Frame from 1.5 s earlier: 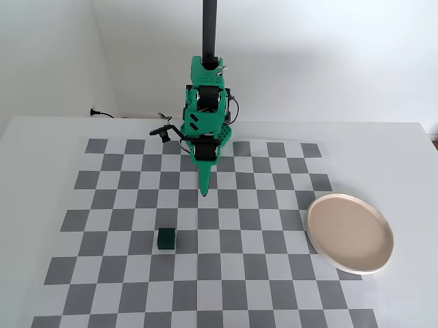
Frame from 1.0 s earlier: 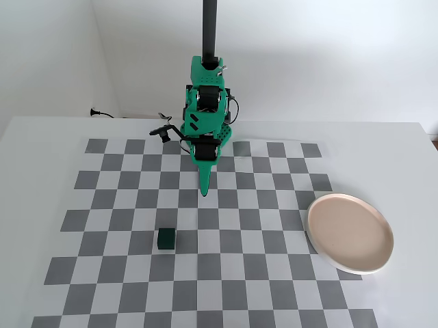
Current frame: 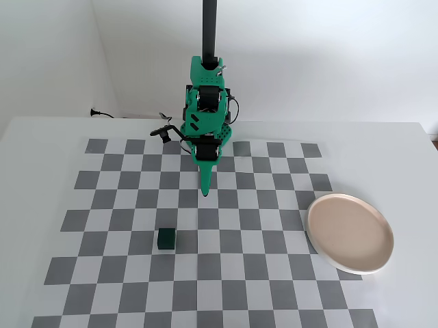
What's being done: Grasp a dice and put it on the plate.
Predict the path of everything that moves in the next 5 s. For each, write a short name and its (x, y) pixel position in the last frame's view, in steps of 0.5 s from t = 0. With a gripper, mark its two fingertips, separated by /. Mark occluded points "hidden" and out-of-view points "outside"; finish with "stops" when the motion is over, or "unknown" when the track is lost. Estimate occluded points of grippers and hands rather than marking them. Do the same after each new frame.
dark green cube dice: (166, 238) (166, 238) (166, 238) (166, 238) (166, 238) (166, 238) (166, 238) (166, 238) (166, 238) (166, 238) (180, 231)
gripper: (203, 197)/(203, 197) (201, 197)/(201, 197) (210, 198)/(210, 198) (198, 200)/(198, 200) (192, 200)/(222, 203) (187, 202)/(224, 206) (165, 214)/(201, 222) (145, 225)/(179, 237) (150, 235)/(184, 245) (152, 243)/(181, 251) (152, 244)/(165, 248)

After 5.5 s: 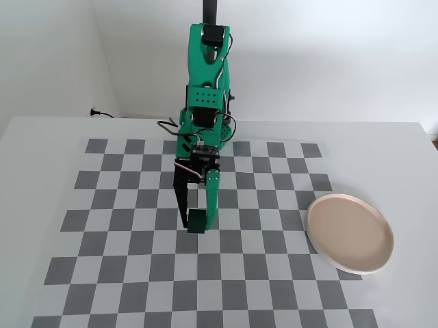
dark green cube dice: (196, 221) (253, 185) (282, 178) (314, 182) (337, 205) (339, 214) (339, 210) stops
gripper: (188, 229)/(203, 231) (246, 196)/(259, 193) (280, 189)/(290, 183) (313, 194)/(322, 186) (336, 216)/(344, 208) (342, 229)/(352, 219) (340, 228)/(354, 215) (342, 201)/(356, 188) (313, 166)/(327, 158) (255, 159)/(255, 159) (224, 177)/(224, 177)

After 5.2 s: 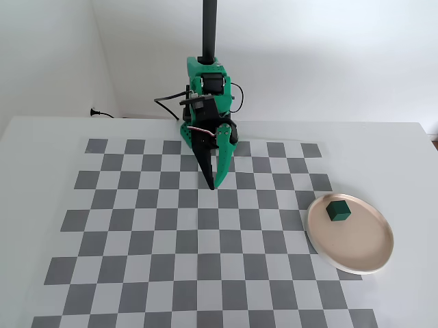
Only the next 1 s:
gripper: (214, 189)/(214, 189) (204, 200)/(204, 200) (203, 197)/(203, 197)

